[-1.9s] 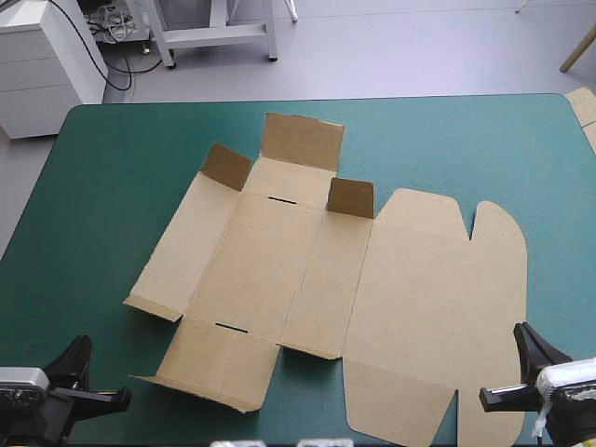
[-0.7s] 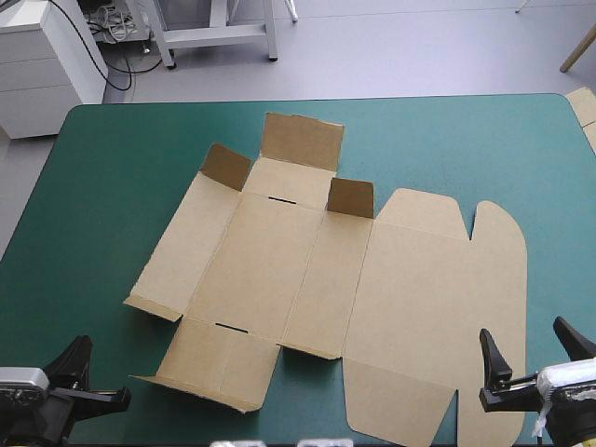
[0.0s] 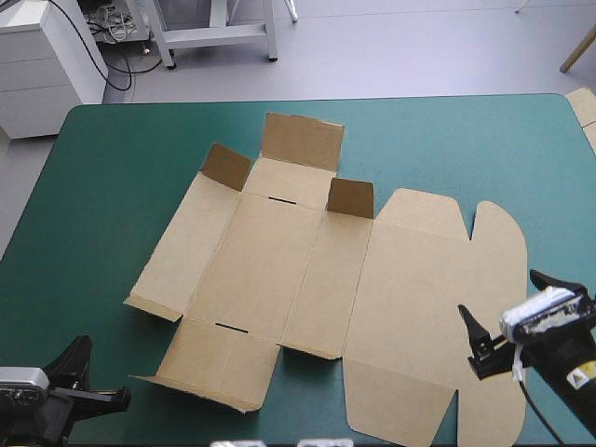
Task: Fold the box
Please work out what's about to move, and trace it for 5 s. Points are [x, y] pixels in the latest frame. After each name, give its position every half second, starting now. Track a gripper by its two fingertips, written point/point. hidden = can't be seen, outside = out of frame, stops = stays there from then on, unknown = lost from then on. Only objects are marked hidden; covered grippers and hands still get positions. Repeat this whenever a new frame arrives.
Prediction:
brown cardboard box: [337, 287] [337, 287] [337, 287] [337, 287] [337, 286] [321, 293] [301, 295] [299, 293] [304, 295] stops
left gripper: [80, 337]/[88, 337] [80, 337]/[88, 337] [80, 337]/[88, 337] [80, 337]/[88, 337] [80, 337]/[88, 337] [80, 337]/[88, 337] [80, 337]/[88, 337] [80, 337]/[88, 337] [80, 337]/[88, 337] [60, 329]/[89, 328] [35, 320]/[90, 317]
right gripper: [460, 305]/[531, 271] [413, 264]/[461, 238] [365, 223]/[392, 206] [350, 212]/[361, 193] [350, 211]/[354, 199] [329, 216]/[330, 211] [303, 219]/[303, 213] [302, 217]/[302, 212] [309, 218]/[310, 212] [316, 212]/[326, 202] [324, 206]/[345, 190]

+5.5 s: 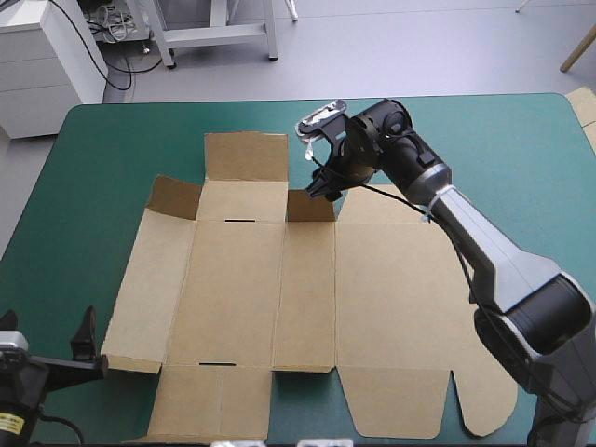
brown cardboard box: [304, 295] [304, 295] [304, 295] [304, 295] [306, 295] [308, 295] [306, 289] [302, 279] [298, 270] [303, 271] [329, 284]
left gripper: [12, 311]/[91, 306] [29, 256]/[99, 253] [64, 238]/[114, 237] [113, 282]/[140, 278] [139, 310]/[170, 305] [156, 314]/[173, 311] [164, 292]/[172, 291] [170, 257]/[176, 258] [187, 212]/[192, 215] [222, 175]/[225, 179] [259, 176]/[259, 180]
right gripper: [331, 199]/[363, 179] [378, 223]/[429, 200] [452, 265]/[517, 243] [524, 308]/[593, 289] [530, 306]/[594, 288] [533, 304]/[594, 287] [534, 304]/[594, 286] [534, 304]/[594, 286] [534, 303]/[594, 286] [533, 301]/[594, 284] [531, 297]/[594, 282]

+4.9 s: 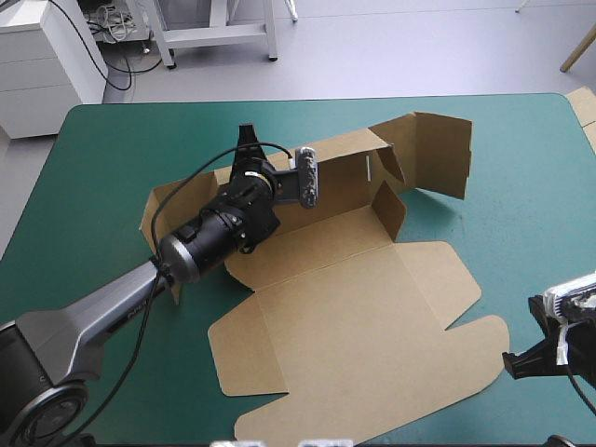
brown cardboard box: [322, 285] [344, 283] [355, 288] [354, 291] [354, 297] [355, 304] [357, 307] [363, 304] [364, 308] stops
left gripper: [253, 178]/[254, 183] [271, 170]/[272, 176] [284, 170]/[285, 175] [290, 177]/[291, 183] [293, 181]/[294, 187] [297, 186]/[297, 191] [299, 189]/[299, 195] [295, 189]/[296, 195] [296, 200]/[297, 205] stops
right gripper: [532, 298]/[594, 282] [531, 296]/[594, 280] [528, 288]/[594, 275] [526, 284]/[594, 271] [526, 284]/[594, 271] [526, 284]/[594, 271] [526, 284]/[594, 271] [526, 284]/[594, 271] [528, 283]/[594, 270] [519, 283]/[586, 270] [458, 281]/[535, 265]

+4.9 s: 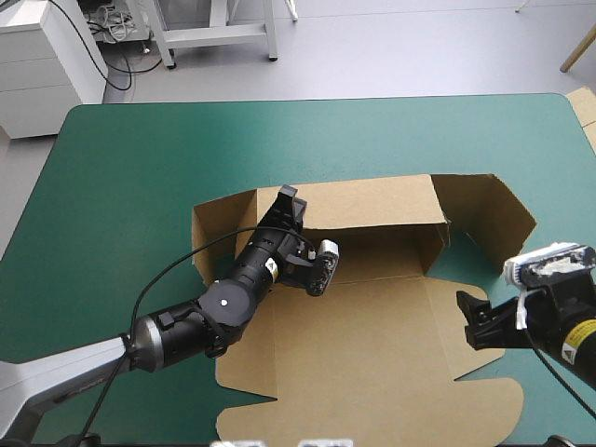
brown cardboard box: [364, 310] [364, 310] [364, 310] [364, 310] [365, 310] [363, 310] [357, 310] [352, 310] stops
right gripper: [460, 292]/[535, 274] [452, 221]/[537, 213] [459, 174]/[541, 170] [467, 169]/[537, 167] [469, 185]/[530, 185] [470, 204]/[525, 205] [470, 225]/[523, 227] [469, 247]/[521, 249] [440, 253]/[482, 246] [408, 257]/[442, 240] [399, 242]/[431, 229]

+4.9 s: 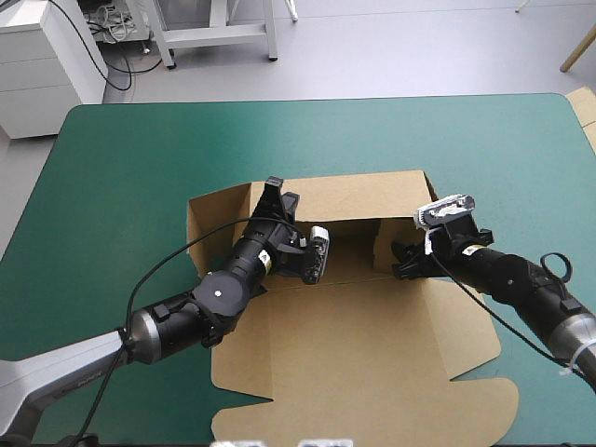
brown cardboard box: [351, 310] [345, 310] [347, 295] [348, 278] [342, 255] [341, 255] [333, 261] [330, 279] [332, 312] [342, 313] [347, 314]
left gripper: [292, 194]/[292, 199] [288, 193]/[288, 198] [311, 204]/[305, 227] [329, 214]/[319, 256] [270, 198]/[291, 247] [149, 168]/[186, 181] [74, 200]/[105, 207] [80, 199]/[111, 205] [79, 195]/[109, 201] [79, 193]/[109, 198] [80, 191]/[110, 196]
right gripper: [394, 246]/[435, 229] [412, 234]/[422, 230] [411, 209]/[418, 207] [408, 184]/[414, 182] [399, 169]/[406, 166] [399, 169]/[406, 166] [397, 171]/[404, 169] [414, 176]/[421, 176] [413, 227]/[420, 227] [403, 219]/[411, 218] [399, 204]/[421, 201]

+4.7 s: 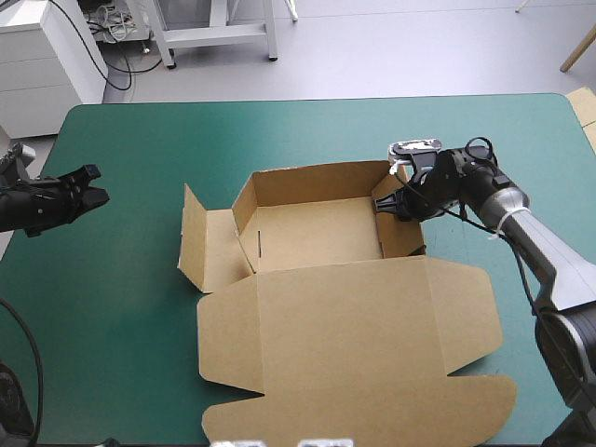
brown cardboard box: [347, 314] [347, 314] [347, 315] [347, 315] [347, 315] [347, 315] [343, 289] [341, 256] [337, 250] [287, 234] [295, 228]
left gripper: [79, 192]/[109, 197] [81, 191]/[111, 195] [82, 190]/[113, 194] [82, 190]/[113, 194] [82, 190]/[113, 194] [82, 190]/[113, 194] [81, 190]/[112, 194] [90, 201]/[118, 205] [108, 202]/[134, 204] [121, 204]/[144, 205] [147, 192]/[167, 192]
right gripper: [399, 215]/[407, 214] [399, 193]/[435, 188] [400, 179]/[458, 172] [402, 202]/[457, 195] [391, 220]/[438, 214] [391, 230]/[411, 228] [402, 202]/[410, 201] [424, 173]/[431, 171] [423, 168]/[431, 166] [389, 154]/[397, 153] [386, 148]/[393, 148]

